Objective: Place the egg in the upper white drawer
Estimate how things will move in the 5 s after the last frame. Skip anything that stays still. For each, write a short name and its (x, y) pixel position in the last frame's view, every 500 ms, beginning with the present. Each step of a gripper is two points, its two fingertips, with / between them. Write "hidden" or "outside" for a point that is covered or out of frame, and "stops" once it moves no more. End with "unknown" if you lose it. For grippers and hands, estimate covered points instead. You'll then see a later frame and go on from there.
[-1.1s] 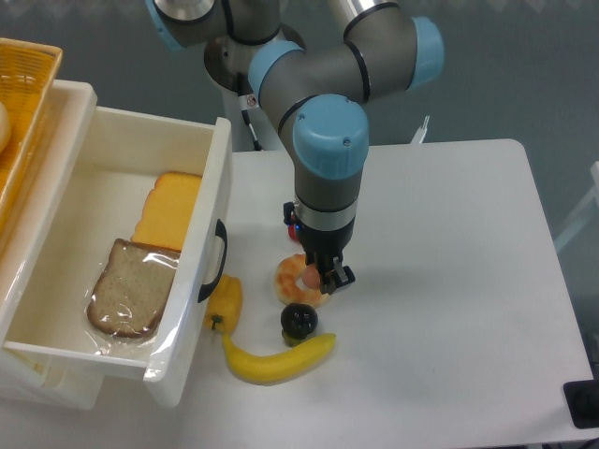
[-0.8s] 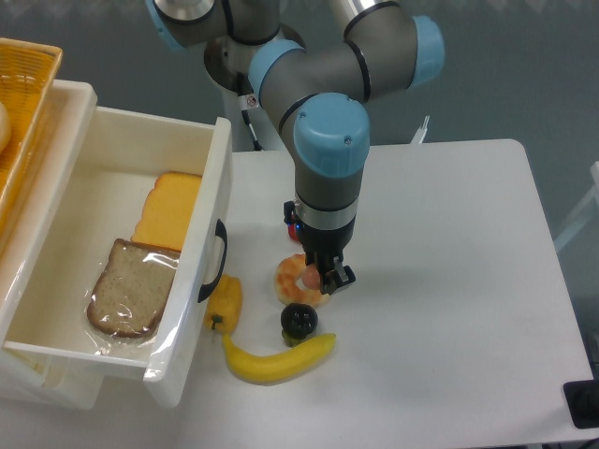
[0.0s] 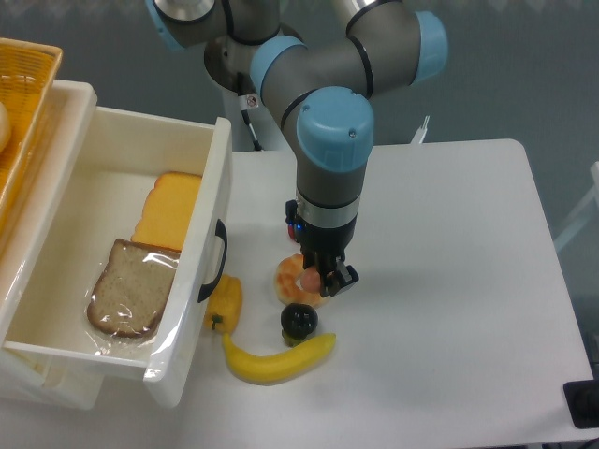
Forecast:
brown egg: (312, 279) (303, 279) (283, 255) (236, 230) (190, 218) (144, 210) (139, 215) (133, 219) (127, 223) stops
gripper: (322, 285)/(316, 275) (314, 286)/(305, 277) (292, 259)/(280, 252) (243, 234)/(231, 226) (181, 226)/(172, 217) (153, 217)/(147, 207) (144, 222)/(139, 211) (137, 228)/(132, 216) (138, 232)/(132, 218) (138, 234)/(130, 215) (135, 238)/(127, 216)

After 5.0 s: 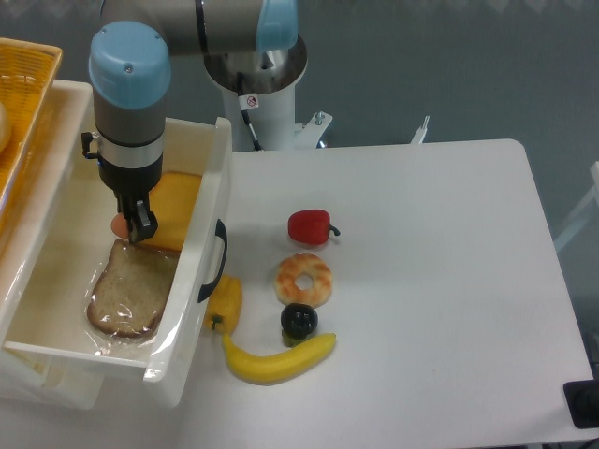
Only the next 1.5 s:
brown egg: (124, 224) (124, 227) (180, 205) (198, 182)
gripper: (135, 238)/(127, 216) (136, 242)/(126, 215) (139, 245)/(127, 213) (141, 242)/(124, 200)

